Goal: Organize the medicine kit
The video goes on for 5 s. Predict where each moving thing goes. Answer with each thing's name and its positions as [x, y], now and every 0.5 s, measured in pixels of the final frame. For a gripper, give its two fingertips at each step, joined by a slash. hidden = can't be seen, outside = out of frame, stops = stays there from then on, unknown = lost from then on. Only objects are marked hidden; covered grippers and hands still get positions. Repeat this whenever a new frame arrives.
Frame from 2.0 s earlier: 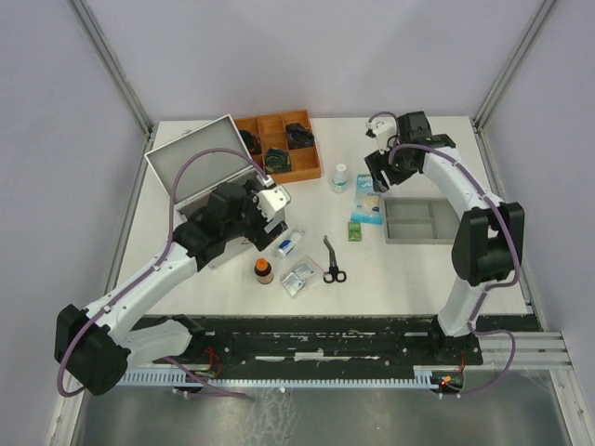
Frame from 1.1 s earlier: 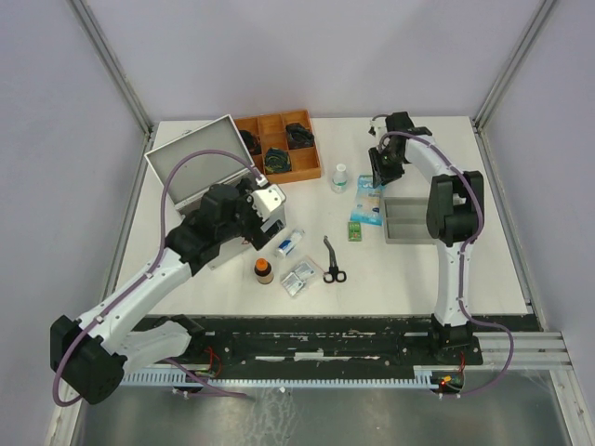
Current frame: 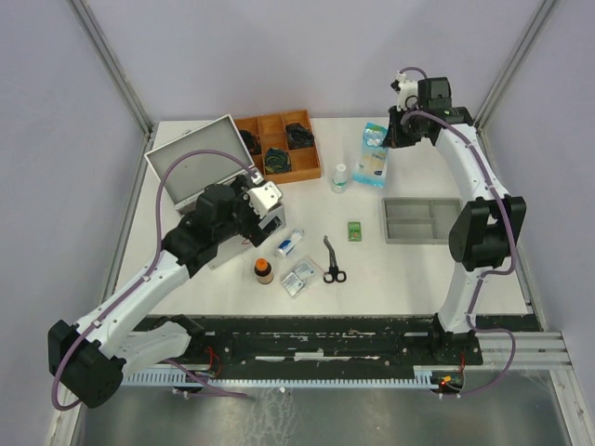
blue plastic packet: [373, 155] [367, 163] [336, 181] [332, 187] [306, 184] [232, 186] hidden hidden [231, 224] stops
robot's left gripper: [252, 196]/[274, 222] [268, 190]/[288, 218] [311, 184]/[326, 206] [330, 186]/[333, 190] [320, 197]/[320, 197] [241, 182]/[241, 182] [219, 207]/[219, 207] [229, 211]/[230, 212] [222, 198]/[238, 217] [226, 176]/[252, 197] [235, 177]/[261, 199]
robot's right gripper: [385, 144]/[385, 144] [379, 153]/[379, 153] [349, 170]/[349, 170] [347, 176]/[347, 176] [346, 189]/[356, 178] [353, 206]/[364, 194] [356, 209]/[367, 196] [360, 208]/[371, 195] [362, 211]/[376, 198] [354, 223]/[373, 211] [348, 233]/[367, 224]

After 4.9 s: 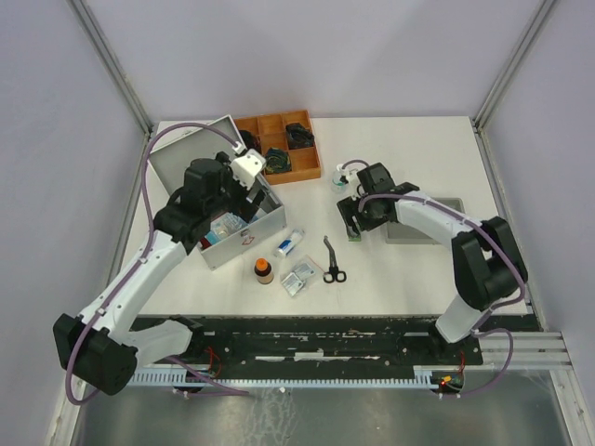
small green box: [355, 231] [355, 231] [353, 228] [319, 199] [267, 197] [241, 203] hidden hidden hidden hidden hidden
robot's left gripper: [235, 178]/[261, 199] [234, 176]/[261, 198] [233, 176]/[260, 198] [201, 168]/[233, 179] [186, 162]/[219, 169] [177, 159]/[213, 165] [180, 159]/[214, 166] [186, 163]/[220, 171] [197, 165]/[228, 176] [200, 168]/[231, 179] [206, 172]/[235, 185]
robot's right gripper: [349, 233]/[369, 223] [345, 236]/[363, 227] [351, 234]/[358, 231] [317, 205]/[323, 201] [265, 199]/[270, 194] [242, 212]/[246, 208] [241, 214]/[255, 198] [309, 217]/[322, 197] [386, 231]/[406, 215] [376, 241]/[396, 230] [364, 241]/[384, 231]

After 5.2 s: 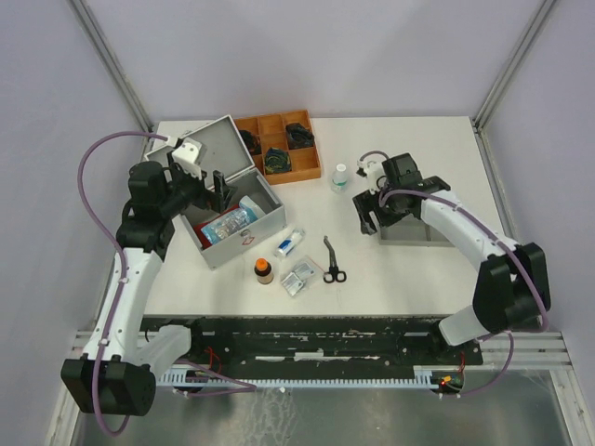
black-handled scissors: [333, 261] [333, 261] [337, 258] [344, 253] [349, 246] [350, 243] [350, 243] [349, 244] [348, 245] [346, 234] [340, 202]
robot's left gripper: [208, 173]/[236, 186] [203, 171]/[233, 183] [202, 170]/[232, 183] [224, 177]/[250, 194] [292, 204]/[308, 227] [325, 238]/[344, 248] [335, 254]/[353, 253] [344, 257]/[354, 254] [349, 257]/[352, 256] [348, 254]/[349, 253] [338, 215]/[339, 216]
robot's right gripper: [362, 231]/[382, 219] [326, 251]/[337, 239] [322, 251]/[329, 243] [333, 241]/[334, 240] [343, 231]/[344, 230] [343, 228]/[343, 228] [343, 229]/[343, 229] [342, 229]/[342, 229] [343, 230]/[343, 230] [342, 214]/[350, 210] [375, 179]/[386, 174]

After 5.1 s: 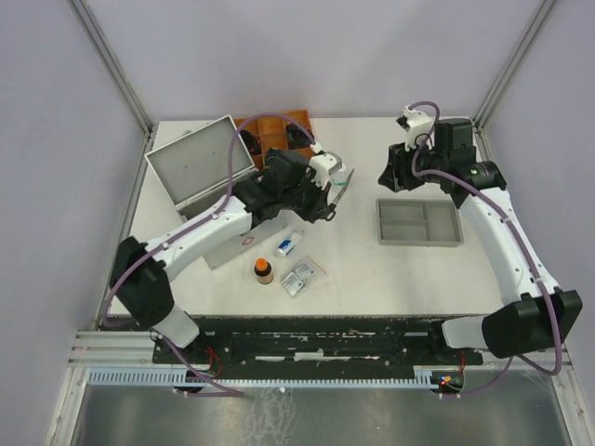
white bottle with green label: [340, 178] [340, 178] [340, 178] [340, 178] [340, 178] [340, 179] [339, 179] [351, 176] [392, 187] [411, 202] [406, 210]
robot's left gripper: [327, 211]/[328, 212] [231, 187]/[232, 189] [204, 221]/[205, 222] [203, 217]/[211, 229] [199, 186]/[218, 206] [220, 178]/[248, 199] [228, 173]/[255, 194] [226, 173]/[254, 195] [223, 173]/[252, 194] [220, 175]/[250, 196] [219, 175]/[249, 196]
robot's right gripper: [379, 180]/[390, 175] [379, 205]/[389, 199] [380, 210]/[390, 202] [379, 215]/[393, 204] [386, 223]/[404, 210] [345, 191]/[362, 181] [332, 174]/[343, 168] [342, 172]/[349, 168] [391, 170]/[399, 163] [407, 195]/[413, 187] [397, 206]/[402, 198]

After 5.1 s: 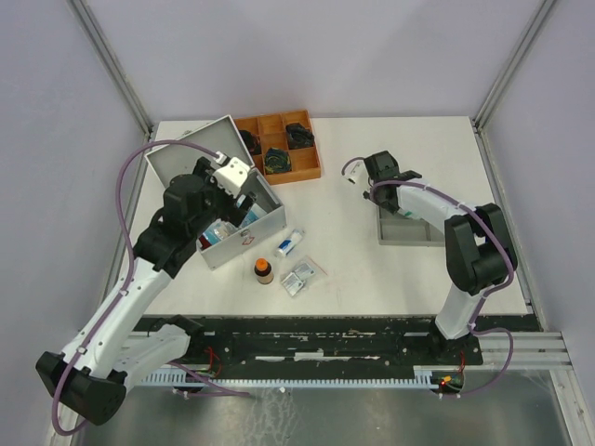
brown bottle with orange cap: [264, 271] [264, 271] [264, 271] [264, 271] [264, 271] [265, 271] [283, 255] [310, 233] [322, 229] [333, 237] [369, 232]
robot's left gripper: [218, 176]/[248, 197] [217, 177]/[247, 198] [225, 191]/[251, 214] [251, 246]/[258, 273] [259, 257]/[263, 279] [264, 262]/[265, 271] [274, 254]/[276, 263] [307, 219]/[310, 227] [316, 221]/[318, 229] [315, 220]/[319, 235] [298, 201]/[307, 223]
robot's right gripper: [397, 206]/[402, 198] [391, 208]/[402, 194] [356, 213]/[367, 198] [354, 224]/[365, 210] [357, 230]/[368, 216] [357, 230]/[368, 216] [340, 225]/[350, 210] [325, 233]/[329, 215] [323, 247]/[324, 227] [331, 249]/[331, 234] [381, 243]/[382, 229]

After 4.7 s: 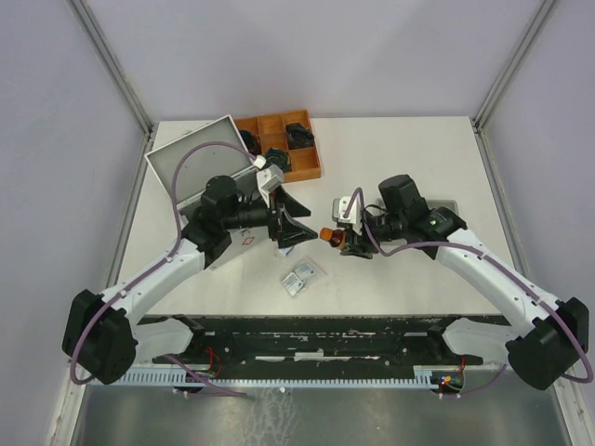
white bottle with green label: hidden hidden hidden hidden hidden hidden hidden [407, 212] [405, 212] [380, 220] [369, 223]
brown bottle with orange cap: [337, 239] [382, 229] [397, 225] [402, 225] [403, 228] [405, 229] [407, 229] [407, 230] [404, 230] [377, 237] [365, 240]
grey divided tray: [419, 222] [419, 222] [419, 222] [419, 222] [419, 222] [419, 222] [419, 222] [419, 222] [417, 223] [391, 230] [380, 233]
robot's left gripper: [311, 213]/[317, 234] [295, 200]/[305, 222] [291, 199]/[302, 221] [290, 198]/[301, 220] [288, 198]/[300, 220] [284, 196]/[298, 219] [271, 204]/[286, 230] [269, 204]/[284, 231] [268, 205]/[284, 231] [264, 213]/[278, 240] [270, 227]/[280, 254]
robot's right gripper: [341, 251]/[341, 235] [391, 240]/[391, 227] [407, 232]/[404, 220] [411, 233]/[408, 221] [412, 235]/[408, 220] [408, 235]/[406, 217] [393, 218]/[404, 200] [371, 229]/[387, 220] [364, 238]/[379, 230] [337, 248]/[351, 239] [325, 242]/[336, 231]

